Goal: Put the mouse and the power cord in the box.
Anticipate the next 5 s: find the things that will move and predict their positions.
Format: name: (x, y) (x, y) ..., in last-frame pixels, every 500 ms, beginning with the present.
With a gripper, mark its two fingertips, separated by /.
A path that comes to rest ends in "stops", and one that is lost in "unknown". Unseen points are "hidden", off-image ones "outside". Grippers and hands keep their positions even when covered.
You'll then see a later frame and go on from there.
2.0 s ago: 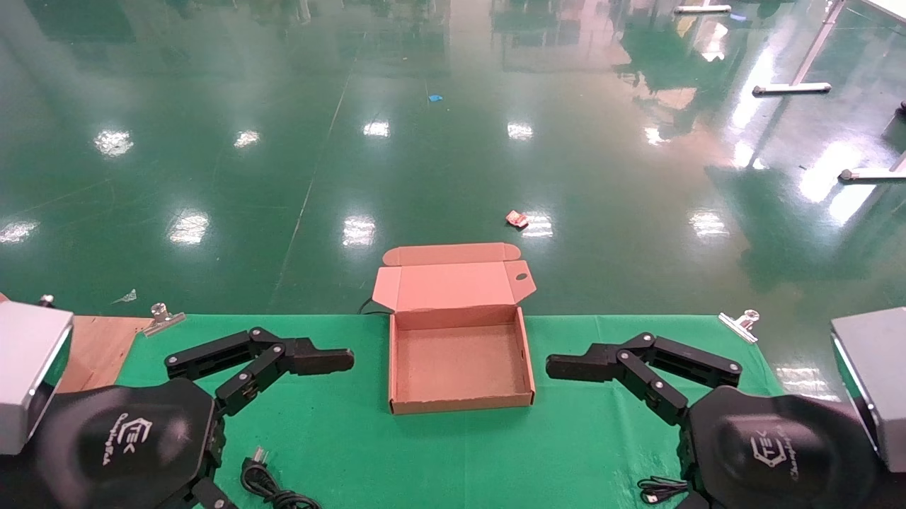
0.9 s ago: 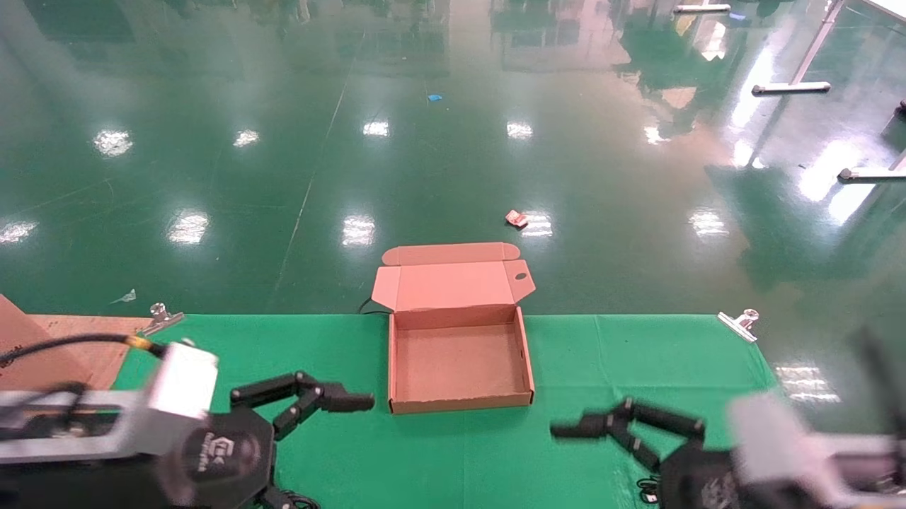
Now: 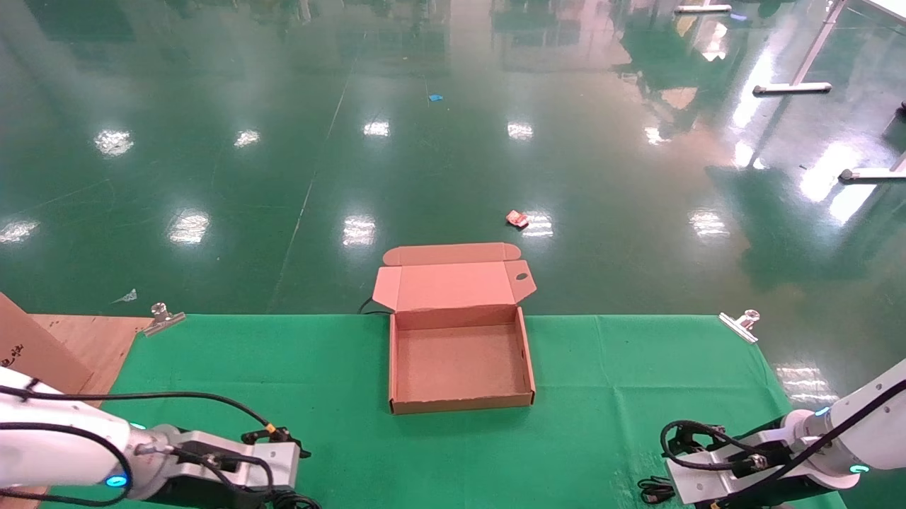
black bundled power cord: (283, 496) (287, 496) (294, 496) (296, 497) (288, 504) (298, 469) (314, 425) (330, 381) (356, 349) (385, 320) (410, 315)
black wired mouse: (723, 498) (723, 498) (723, 498) (723, 498) (723, 498) (698, 468) (666, 430) (634, 392) (618, 373) (607, 358) (611, 366)
robot's left gripper: outside/(305, 461) outside/(306, 462) outside/(297, 459) outside/(298, 466) outside/(303, 497) outside (300, 507)/(302, 496) (325, 411)/(328, 402) (388, 318)/(390, 308) (393, 316)/(395, 306) (387, 282)/(386, 275)
robot's right gripper: outside/(665, 472) (706, 504)/(686, 445) outside/(694, 450) outside/(690, 459) (701, 507)/(690, 476) (699, 498)/(695, 488) (692, 482)/(690, 477) (658, 415)/(656, 410) (614, 327)/(613, 322) (598, 318)/(597, 314) (599, 330)/(597, 325)

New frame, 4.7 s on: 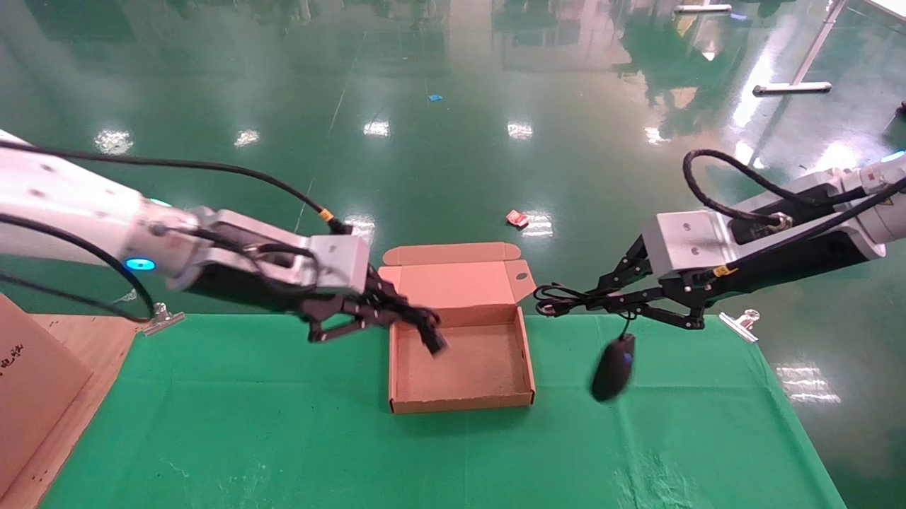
black bundled power cord: (396, 308) (419, 319) (442, 329) (450, 329) (459, 328) (456, 356) stops
black wired mouse: (603, 352) (616, 375) (628, 397) (624, 406) (624, 424) (610, 402) (555, 381) (484, 363) (463, 357) (469, 368) (466, 369)
robot's left gripper: (387, 303)/(388, 294) (398, 285)/(397, 278) (439, 323)/(437, 316) (457, 331)/(455, 325) (466, 331)/(463, 324) (462, 334)/(457, 319) (406, 335)/(396, 304) (316, 340)/(298, 296) (249, 356)/(224, 312) stops
robot's right gripper: (597, 319)/(595, 314) (604, 344)/(603, 339) (622, 379)/(620, 374) (624, 392)/(622, 387) (622, 396)/(621, 391) (611, 387)/(610, 383) (548, 357)/(547, 353) (475, 341)/(474, 337) (450, 355)/(450, 351) (465, 355)/(465, 352) (457, 349)/(458, 345)

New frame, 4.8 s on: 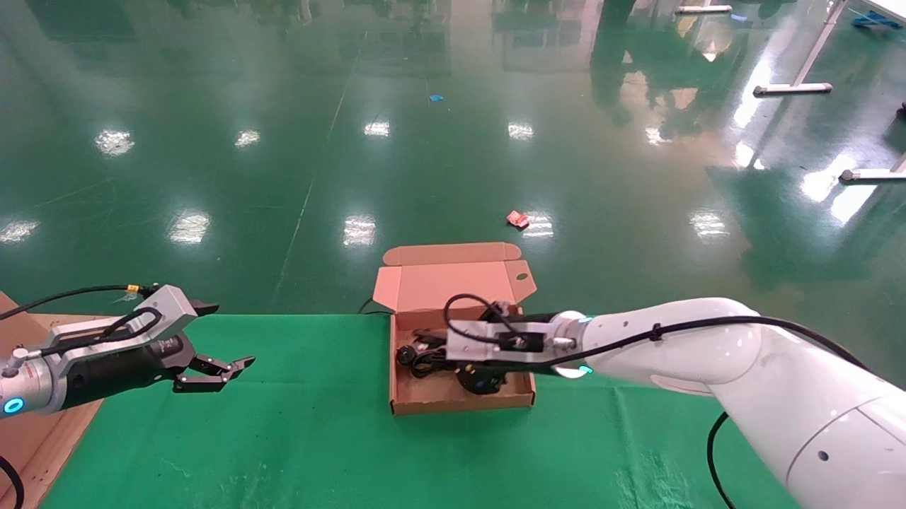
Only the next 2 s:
black wired mouse: (470, 368) (459, 370) (448, 372) stops
robot's left gripper: (245, 358)/(220, 314) (245, 357)/(219, 314) (256, 355)/(230, 311) (302, 343)/(275, 298) (333, 342)/(308, 288)
robot's right gripper: (460, 350)/(460, 347) (455, 351)/(455, 344) (454, 365)/(456, 343) (443, 394)/(457, 349) (450, 403)/(473, 344)

